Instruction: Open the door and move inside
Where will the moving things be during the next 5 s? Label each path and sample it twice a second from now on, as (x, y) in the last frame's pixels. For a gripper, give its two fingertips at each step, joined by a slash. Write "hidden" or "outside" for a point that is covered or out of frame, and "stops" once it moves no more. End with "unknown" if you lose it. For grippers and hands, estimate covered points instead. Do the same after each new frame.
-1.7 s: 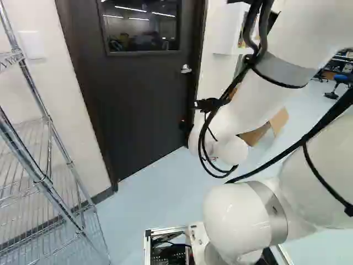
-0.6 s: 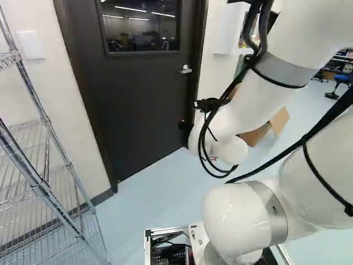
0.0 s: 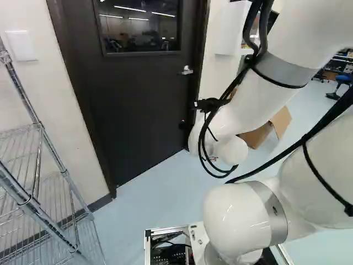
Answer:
dark door with window and lever handle: (139, 79) (137, 81) (136, 83) (134, 85) (132, 88) (129, 91) (125, 93) (122, 95) stops
robot's right gripper: (183, 120)/(207, 119) (183, 120)/(207, 119) (183, 120)/(207, 119) (183, 120)/(207, 119) (183, 120)/(207, 119) (183, 120)/(207, 119) (183, 120)/(207, 119) (183, 120)/(207, 119) (184, 114)/(207, 113) (185, 105)/(208, 104) (185, 97)/(209, 97)

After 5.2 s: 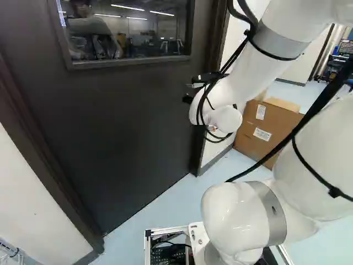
robot's right gripper: (187, 94)/(210, 94) (190, 86)/(213, 86) (187, 80)/(211, 79) (181, 77)/(204, 76) (177, 81)/(199, 79) (175, 79)/(197, 75) (174, 83)/(196, 79) (176, 87)/(197, 84) (176, 93)/(196, 89) (176, 98)/(195, 94) (176, 99)/(195, 95)

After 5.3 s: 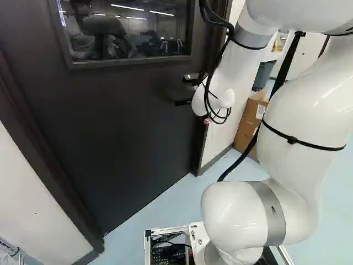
robot's right gripper: (176, 102)/(195, 98) (176, 103)/(195, 100) (179, 100)/(199, 97) (179, 94)/(200, 91) (179, 88)/(201, 84) (179, 80)/(200, 77) (178, 79)/(198, 75) (177, 84)/(197, 81) (177, 90)/(196, 87) (177, 96)/(196, 93) (177, 97)/(195, 94)

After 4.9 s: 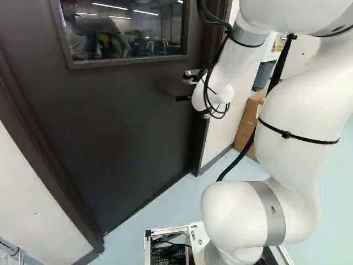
dark door with window and lever handle: (121, 94) (121, 94) (120, 94) (117, 93) (114, 92) (111, 91) (107, 90) (104, 89) (101, 88) (99, 88) (98, 87)
robot's right gripper: (177, 97)/(195, 94) (177, 97)/(196, 94) (175, 93)/(194, 92) (170, 90)/(188, 90) (163, 89)/(180, 88) (156, 87)/(173, 87) (149, 86)/(166, 85) (142, 86)/(159, 85) (136, 86)/(153, 84) stops

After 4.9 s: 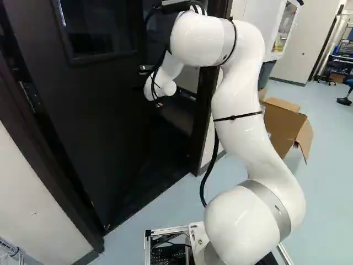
robot's right gripper: (134, 87)/(152, 86) (137, 89)/(155, 88) (142, 90)/(161, 90) (149, 92)/(169, 92) (156, 94)/(176, 94) (163, 96)/(183, 97) (169, 100)/(190, 101) (169, 99)/(190, 99) (168, 96)/(190, 96) stops

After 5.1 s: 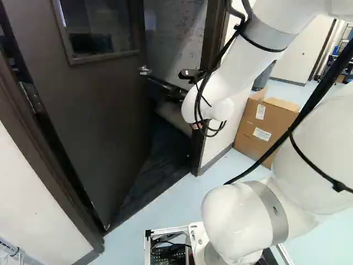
dark door with window and lever handle: (98, 87) (99, 87) (103, 87) (107, 86) (109, 86) (110, 89) (110, 93) (110, 97) (110, 102) (114, 106) (125, 109)

